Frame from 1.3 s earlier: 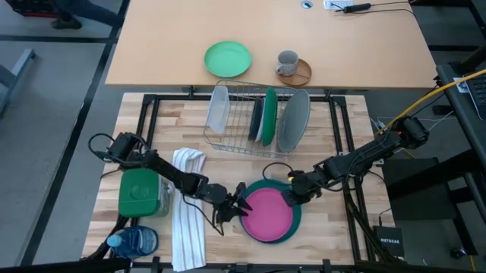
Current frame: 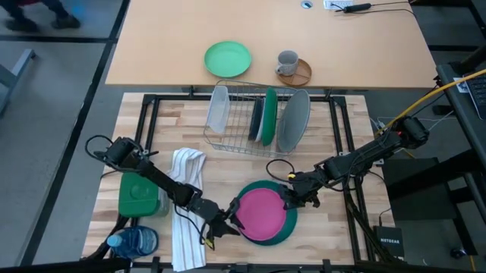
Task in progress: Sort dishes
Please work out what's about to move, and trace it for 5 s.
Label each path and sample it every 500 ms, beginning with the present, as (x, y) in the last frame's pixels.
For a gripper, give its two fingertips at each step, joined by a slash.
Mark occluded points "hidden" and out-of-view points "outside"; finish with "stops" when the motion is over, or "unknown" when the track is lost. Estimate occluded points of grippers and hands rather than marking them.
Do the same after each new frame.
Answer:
pink plate: (261, 214) (260, 213) (259, 213) (257, 212) (257, 212) (257, 211) (254, 185) (250, 152) (246, 119) (243, 111) (245, 116)
robot's left gripper: (244, 229)/(240, 234) (249, 231)/(245, 237) (256, 234)/(253, 240) (255, 231)/(253, 237) (254, 231)/(254, 231) (251, 234)/(251, 234) (245, 232)/(245, 232) (243, 193)/(243, 193) (248, 125)/(248, 125) (241, 106)/(241, 106) (246, 111)/(246, 111)
robot's right gripper: (284, 209)/(284, 209) (284, 209)/(284, 209) (283, 208)/(283, 208) (281, 207)/(281, 207) (281, 207)/(281, 207) (282, 205)/(283, 205) (289, 208)/(289, 207) (290, 179)/(290, 179) (295, 162)/(295, 161) (297, 158)/(297, 157) (297, 157)/(297, 156)

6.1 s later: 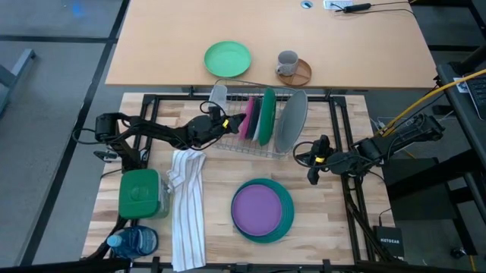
teal plate: (263, 211) (263, 211) (263, 211) (263, 211) (263, 211) (263, 211) (263, 211) (263, 211) (261, 209) (257, 206) (252, 202)
robot's left gripper: (244, 114)/(246, 114) (244, 109)/(247, 112) (255, 168)/(252, 176) (242, 203)/(238, 211) (241, 201)/(238, 209) (242, 198)/(239, 206) (243, 194)/(240, 202) (244, 190)/(242, 198) (242, 190)/(240, 198) (242, 190)/(240, 198) (247, 192)/(245, 200)
robot's right gripper: (297, 157)/(297, 157) (297, 166)/(297, 166) (292, 172)/(293, 172) (284, 181)/(284, 180) (283, 191)/(283, 191) (283, 209)/(283, 208) (279, 210)/(278, 204) (282, 216)/(276, 207) (283, 215)/(276, 207) (279, 213)/(277, 211) (271, 219)/(270, 218)

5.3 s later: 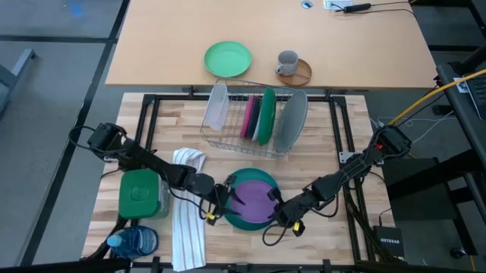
purple plate: (254, 202) (254, 201) (254, 201) (252, 197) (254, 196) (258, 189) (257, 149) (244, 112) (241, 109) (243, 112) (246, 116)
robot's left gripper: (245, 205)/(242, 214) (238, 209)/(234, 216) (238, 206)/(234, 212) (239, 210)/(239, 211) (243, 211)/(243, 211) (248, 203)/(248, 203) (249, 160)/(249, 160) (236, 119)/(236, 119) (234, 114)/(234, 114) (236, 117)/(236, 117) (240, 122)/(240, 122)
robot's right gripper: (270, 219)/(270, 219) (270, 220)/(269, 219) (268, 219)/(267, 218) (264, 212)/(262, 208) (261, 212)/(258, 205) (276, 189)/(274, 183) (296, 167)/(296, 160) (303, 161)/(303, 154) stops

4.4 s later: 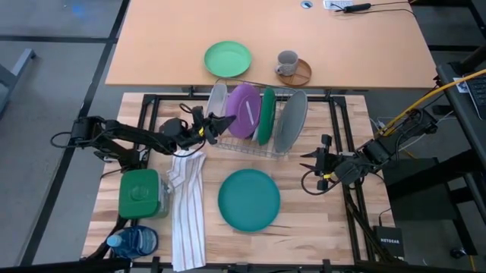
purple plate: (243, 111) (245, 115) (248, 120) (251, 122) (252, 124) (253, 124) (255, 122) (251, 120) (249, 120) stops
robot's left gripper: (236, 117)/(236, 117) (239, 121)/(239, 121) (242, 125)/(242, 125) (250, 127)/(250, 127) (252, 130)/(252, 130) (252, 129)/(252, 130) (257, 125)/(257, 125) (255, 122)/(255, 122) (254, 122)/(257, 124) (251, 123)/(254, 125) (246, 131)/(248, 136)
robot's right gripper: (300, 163)/(301, 157) (300, 164)/(301, 157) (300, 164)/(301, 157) (300, 164)/(301, 157) (299, 164)/(300, 157) (299, 164)/(300, 157) (297, 166)/(298, 159) (295, 168)/(296, 162) (295, 169)/(295, 163) (295, 170)/(295, 163) (295, 175)/(296, 169)

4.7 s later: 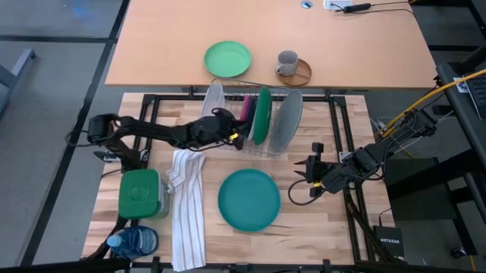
teal plate: (249, 200) (249, 200) (249, 200) (249, 195) (250, 190) (253, 183) (259, 171) (260, 124) (267, 116) (270, 111) (269, 115)
robot's left gripper: (247, 122)/(250, 125) (246, 156)/(246, 161) (228, 207)/(225, 213) (225, 216)/(222, 220) (228, 207)/(226, 210) (237, 212)/(237, 212) (242, 198)/(242, 199) (250, 142)/(250, 142) (261, 124)/(261, 124) (270, 117)/(270, 117) (269, 119)/(269, 119)
robot's right gripper: (295, 171)/(295, 164) (296, 176)/(296, 169) (292, 185)/(292, 179) (287, 195)/(287, 189) (285, 197)/(285, 191) (286, 193)/(286, 186) (299, 169)/(299, 162) (305, 156)/(306, 149) stops

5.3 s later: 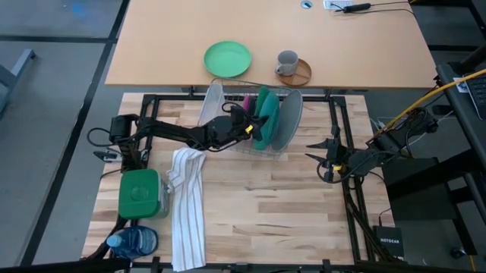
robot's left gripper: (267, 115)/(268, 117) (266, 113)/(269, 114) (268, 102)/(270, 104) (249, 116)/(251, 121) (208, 127)/(210, 132) (201, 132)/(203, 136) (201, 138)/(202, 142) (200, 139)/(201, 143) (195, 149)/(196, 153) (191, 151)/(193, 155) (188, 138)/(189, 142)
robot's right gripper: (306, 154)/(307, 147) (306, 154)/(307, 147) (307, 153)/(308, 146) (314, 147)/(316, 140) (312, 150)/(313, 144) (304, 157)/(305, 152) (301, 159)/(303, 155) (301, 161)/(302, 156) (300, 167)/(301, 162) (302, 165)/(302, 160) (304, 152)/(305, 148)

